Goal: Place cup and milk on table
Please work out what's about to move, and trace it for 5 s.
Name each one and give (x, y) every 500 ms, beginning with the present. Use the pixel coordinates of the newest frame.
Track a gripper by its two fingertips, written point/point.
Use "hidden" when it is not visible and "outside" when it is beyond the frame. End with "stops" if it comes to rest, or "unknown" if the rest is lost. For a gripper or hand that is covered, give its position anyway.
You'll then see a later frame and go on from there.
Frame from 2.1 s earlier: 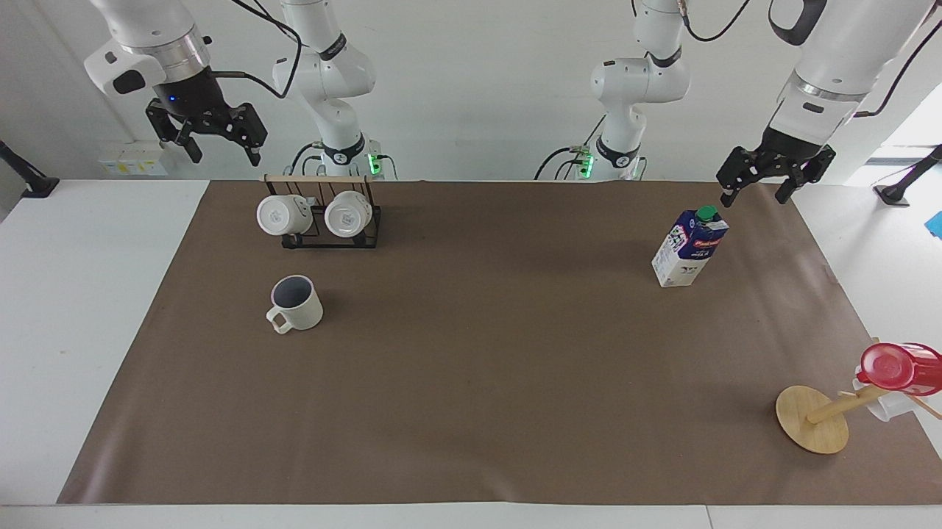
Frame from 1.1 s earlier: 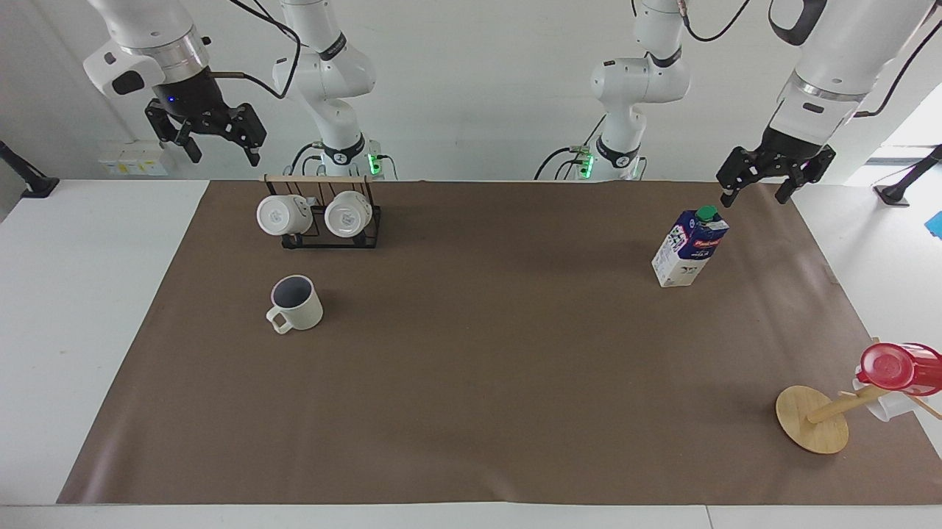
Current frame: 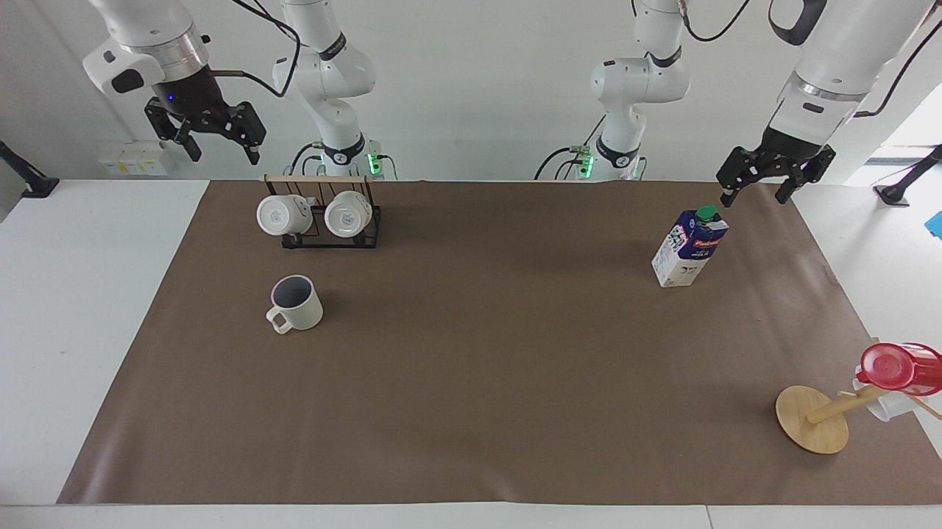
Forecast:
robot's left gripper: (729, 203)/(780, 199) (729, 203)/(780, 199) (729, 203)/(780, 199) (729, 203)/(780, 199) (729, 203)/(780, 199) (729, 203)/(780, 199) (729, 201)/(781, 197) (725, 202)/(775, 199) (720, 210)/(767, 208) (701, 218)/(745, 217) (689, 216)/(732, 215)
robot's right gripper: (198, 157)/(253, 161) (197, 157)/(251, 161) (201, 154)/(254, 157) (206, 161)/(258, 165) (232, 212)/(281, 214) (265, 264)/(311, 264) (282, 286)/(326, 284) (291, 301)/(333, 300) (291, 303)/(332, 302) (295, 305)/(328, 305) (312, 307)/(314, 307)

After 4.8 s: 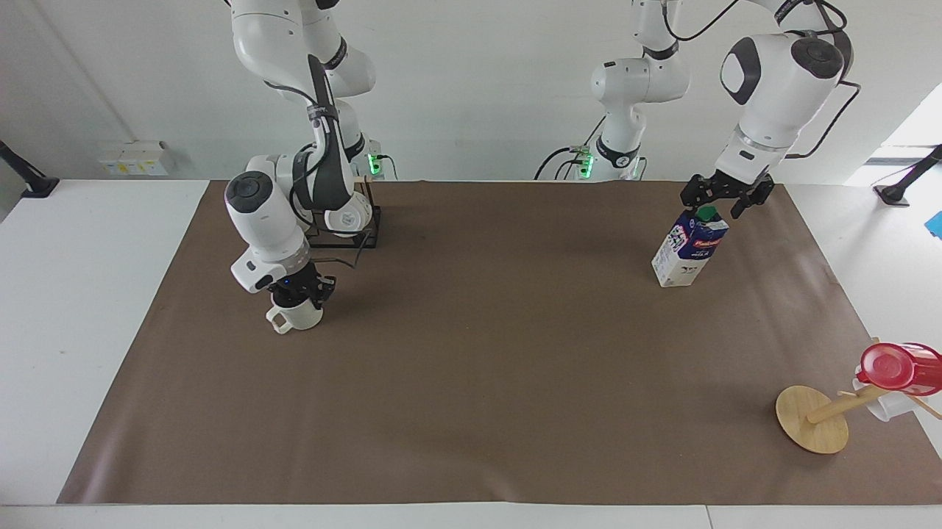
white mug with dark interior: (296, 303) (293, 306) (311, 304) (356, 292) (399, 280) (441, 272) (460, 278) stops
blue and white milk carton: (689, 247) (689, 247) (689, 247) (689, 247) (689, 247) (689, 247) (690, 247) (695, 248) (691, 246) (679, 244) (668, 242)
robot's left gripper: (691, 217)/(734, 216) (685, 221)/(727, 221) (686, 225)/(729, 226) (688, 228)/(730, 230) (687, 228)/(729, 230) (690, 230)/(723, 232) (693, 232)/(717, 233) (699, 232)/(720, 232) (700, 228)/(720, 228) (681, 223)/(700, 222) (675, 222)/(694, 221)
robot's right gripper: (307, 307)/(319, 307) (312, 307)/(314, 307) (328, 309)/(329, 309) (376, 295)/(378, 295) (419, 283)/(421, 283) (460, 278)/(462, 279) (478, 284)/(479, 285) (482, 283)/(484, 283) (483, 284)/(484, 285) (482, 284)/(486, 285) (470, 278)/(500, 286)

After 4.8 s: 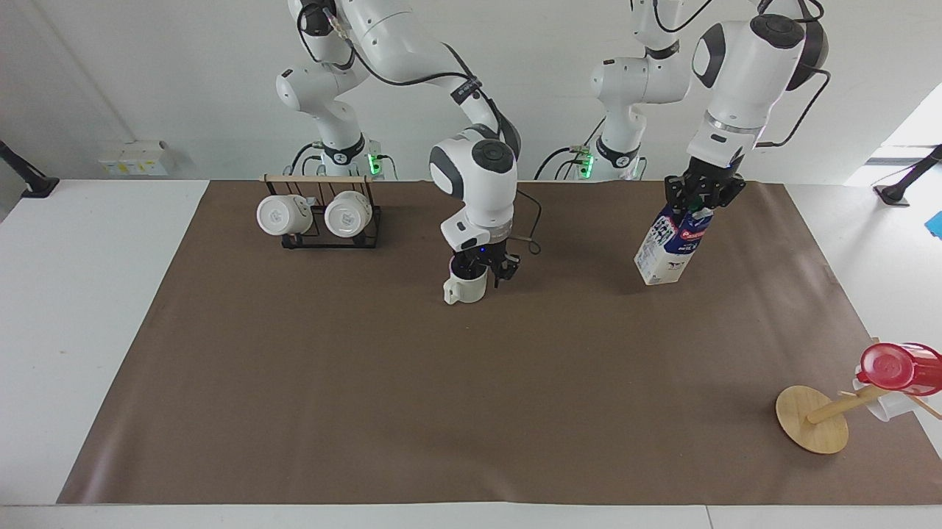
blue and white milk carton: (673, 242) (658, 241) (643, 240) (609, 240) (569, 242) (554, 253) (536, 264) stops
robot's left gripper: (679, 222)/(698, 221) (664, 220)/(684, 218) (647, 218)/(666, 215) (613, 216)/(632, 213) (570, 221)/(589, 219) (553, 233)/(572, 231) (534, 246)/(552, 243) stops
robot's right gripper: (474, 281)/(494, 286) (465, 270)/(503, 279) (421, 250)/(464, 258) (361, 240)/(406, 246) (272, 216)/(319, 220) (225, 194)/(274, 199) (196, 164)/(248, 169) (196, 157)/(248, 162) stops

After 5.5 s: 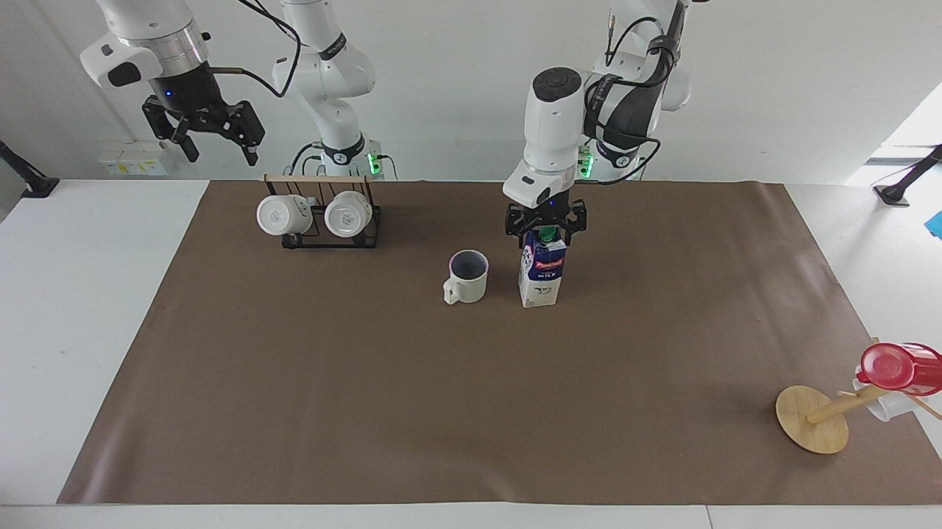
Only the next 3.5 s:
robot's left gripper: (523, 248)/(566, 245) (537, 237)/(582, 233) (588, 220)/(637, 218) (640, 209)/(689, 206) (674, 203)/(724, 202) (677, 198)/(728, 198) (703, 194)/(754, 192) (703, 192)/(754, 191)

